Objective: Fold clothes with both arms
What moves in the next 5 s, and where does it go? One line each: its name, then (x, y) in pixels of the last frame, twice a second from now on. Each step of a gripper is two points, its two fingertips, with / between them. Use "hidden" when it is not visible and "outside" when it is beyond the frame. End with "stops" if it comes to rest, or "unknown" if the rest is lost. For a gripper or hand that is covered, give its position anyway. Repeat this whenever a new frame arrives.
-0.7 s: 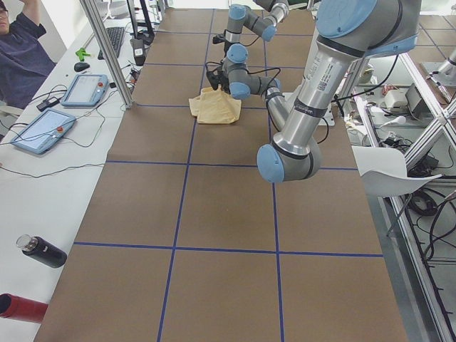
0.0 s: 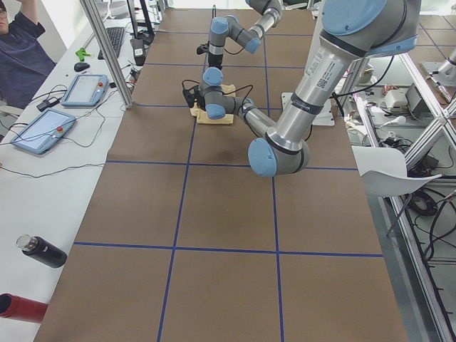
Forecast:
robot's left gripper: (198, 106)/(198, 106) (201, 107)/(199, 101) (207, 114)/(202, 98) (205, 119)/(199, 102) (205, 122)/(200, 105) (205, 125)/(200, 108) (205, 125)/(200, 108) (197, 130)/(193, 113) (184, 156)/(187, 138) (160, 190)/(168, 171) (151, 220)/(165, 201)
robot's right gripper: (210, 85)/(210, 85) (202, 84)/(207, 81) (203, 84)/(212, 79) (217, 99)/(222, 91) (210, 103)/(213, 94) (193, 101)/(197, 91) (189, 99)/(193, 89) (188, 80)/(191, 71) (195, 48)/(196, 39) (205, 22)/(203, 15) (210, 13)/(208, 7)

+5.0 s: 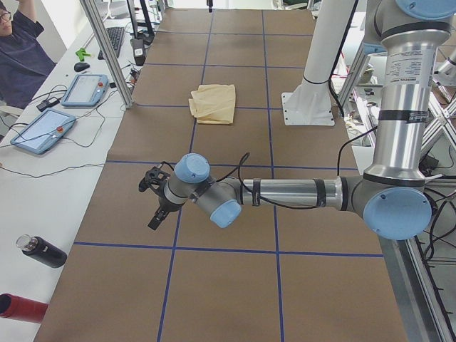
robot's left gripper: (152, 223)/(167, 204) (157, 236)/(171, 216) (164, 245)/(178, 224) (185, 245)/(195, 222) (194, 251)/(202, 225) (192, 253)/(199, 227) stops
robot's right gripper: (210, 13)/(208, 6) (217, 10)/(216, 4) (223, 10)/(223, 3) (226, 10)/(225, 3) (228, 10)/(228, 4) (229, 7)/(230, 2) stops

